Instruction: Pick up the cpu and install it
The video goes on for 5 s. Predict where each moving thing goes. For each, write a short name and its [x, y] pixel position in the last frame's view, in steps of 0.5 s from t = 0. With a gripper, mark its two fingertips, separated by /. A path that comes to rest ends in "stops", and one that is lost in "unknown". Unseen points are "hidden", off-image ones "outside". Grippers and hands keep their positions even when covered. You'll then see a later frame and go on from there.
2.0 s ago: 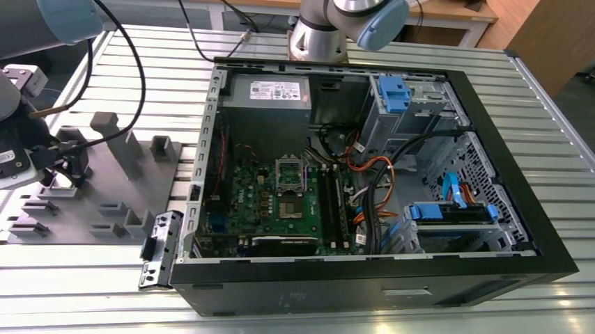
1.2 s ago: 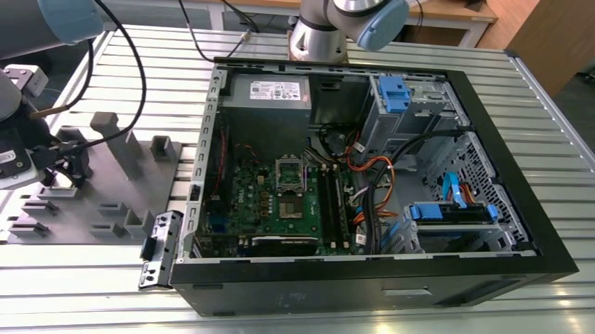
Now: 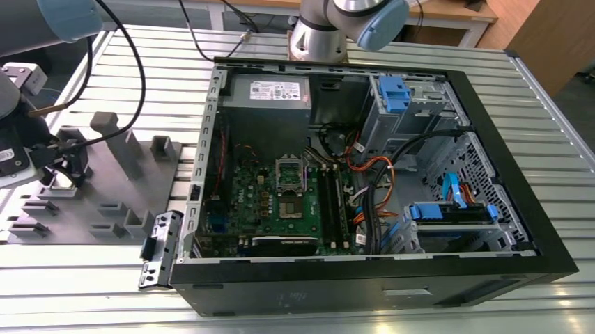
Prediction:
square silver CPU: [60, 187] [60, 187] [59, 187] [59, 185] [58, 183] [58, 182] [53, 175] [47, 168] [41, 161] [35, 153] [26, 143]
gripper: [85, 190]/[57, 190] [85, 190]/[57, 190] [83, 190]/[60, 190] [83, 190]/[59, 190] [82, 189]/[58, 189] [80, 187]/[56, 187] [76, 182]/[52, 182] [71, 176]/[46, 176] [65, 169]/[39, 169] [58, 160]/[31, 160] [51, 151]/[22, 151]

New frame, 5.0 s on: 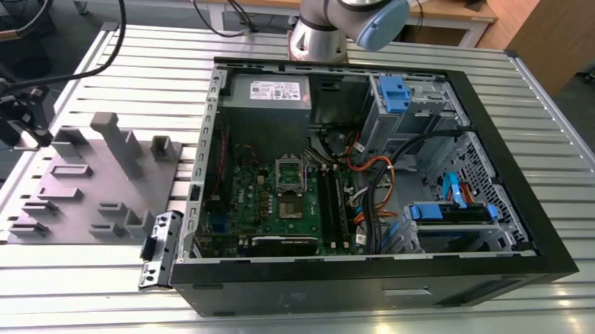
square silver CPU: [26, 143] [15, 131] [7, 119] [1, 109] [2, 108] [4, 106] [5, 104] [6, 102] [18, 102] [29, 103] [41, 103]
gripper: [51, 151]/[22, 151] [42, 142]/[13, 141] [32, 131]/[2, 130] [22, 119]/outside [18, 114]/outside [19, 114]/outside [23, 114]/outside [32, 114]/[0, 114] [43, 114]/[10, 114] [54, 115]/[22, 114] [68, 115]/[36, 114]

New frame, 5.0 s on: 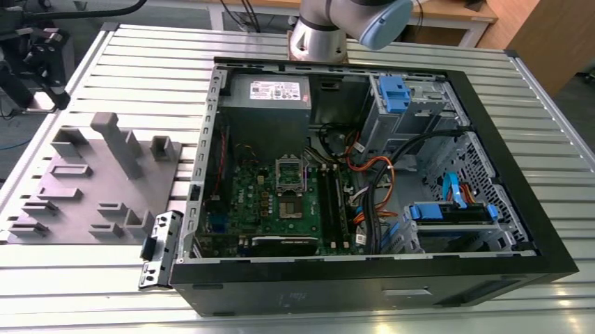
square silver CPU: [41, 103] [60, 104] [79, 105] [99, 106] [119, 107] [139, 108] [155, 109] [173, 110] [192, 110] [209, 111] [227, 112]
gripper: [68, 115]/[36, 114] [85, 115]/[54, 114] [104, 115]/[73, 115] [122, 116]/[92, 115] [141, 116]/[110, 116] [159, 117]/[128, 116] [177, 117]/[147, 117] [195, 118]/[165, 117] [212, 119]/[183, 118] [230, 119]/[201, 119] [247, 120]/[218, 119]

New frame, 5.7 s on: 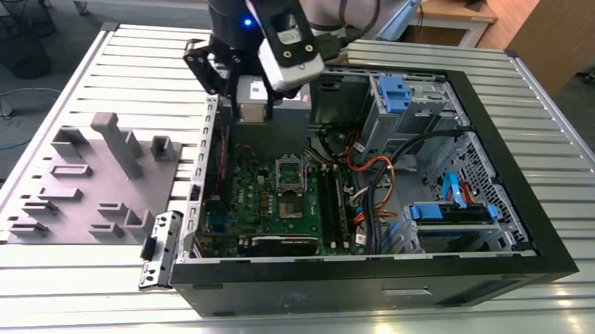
square silver CPU: [252, 113] [275, 115] [285, 116] [287, 118] [290, 121] [294, 125] [295, 127] [295, 132] [295, 136] [294, 140] [294, 143]
gripper: [271, 121]/[243, 120] [295, 121]/[267, 121] [301, 122]/[273, 121] [303, 124]/[275, 123] [305, 128]/[277, 127] [311, 130]/[283, 130] [312, 134]/[284, 134] [311, 138]/[284, 138] [311, 141]/[284, 141] [311, 145]/[284, 145] [310, 150]/[284, 149]

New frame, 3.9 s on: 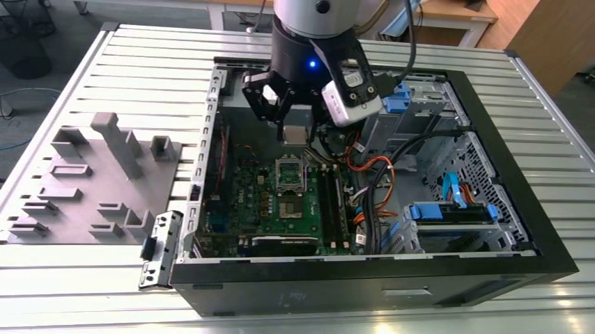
square silver CPU: [295, 135] [294, 140] [294, 143] [295, 144] [296, 146] [297, 148] stops
gripper: [311, 141]/[284, 140] [311, 144]/[284, 144] [310, 149]/[284, 149] [310, 151]/[284, 151] [313, 152]/[288, 152] [313, 154]/[288, 153] stops

